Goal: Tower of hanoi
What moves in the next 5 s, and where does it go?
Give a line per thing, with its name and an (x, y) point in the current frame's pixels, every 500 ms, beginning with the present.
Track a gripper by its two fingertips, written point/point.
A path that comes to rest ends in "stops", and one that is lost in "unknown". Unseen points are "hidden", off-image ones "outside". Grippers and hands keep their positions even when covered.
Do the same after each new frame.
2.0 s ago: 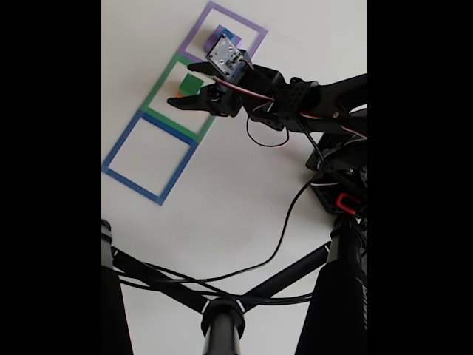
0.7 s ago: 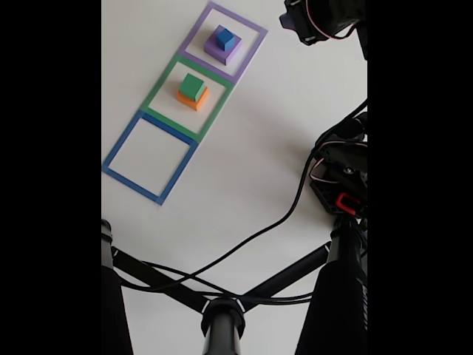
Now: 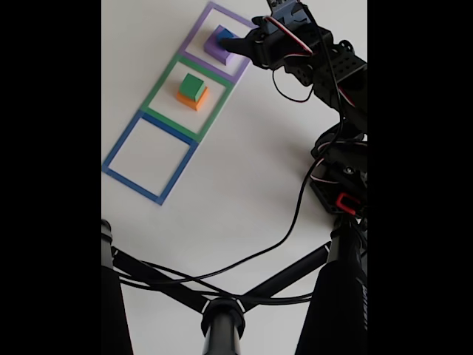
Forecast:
small blue cube: (225, 39) (225, 39) (225, 39) (228, 38) (229, 38) (223, 29) (232, 29) (234, 42) (210, 59) (196, 73) (191, 78)
black robot gripper: (220, 43)/(252, 20) (207, 46)/(238, 23) (209, 50)/(236, 30) (215, 45)/(235, 30) (218, 41)/(232, 30) (212, 34)/(228, 21) (221, 38)/(237, 21) (223, 53)/(239, 33) (200, 67)/(214, 49) (186, 80)/(198, 64) (181, 84)/(192, 67)

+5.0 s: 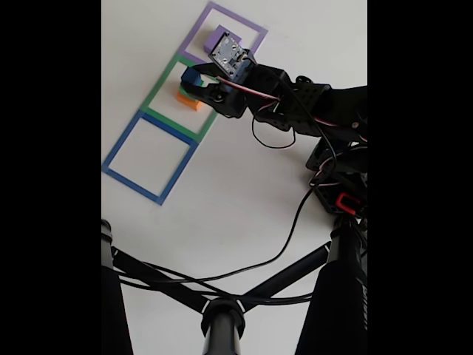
black robot gripper: (181, 84)/(192, 67) (181, 84)/(192, 67) (178, 88)/(191, 68) (173, 95)/(190, 69) (220, 63)/(233, 45) (267, 30)/(276, 21) (290, 26)/(299, 19) (252, 33)/(277, 17) (226, 42)/(263, 17) (217, 53)/(258, 24) (215, 61)/(254, 30)

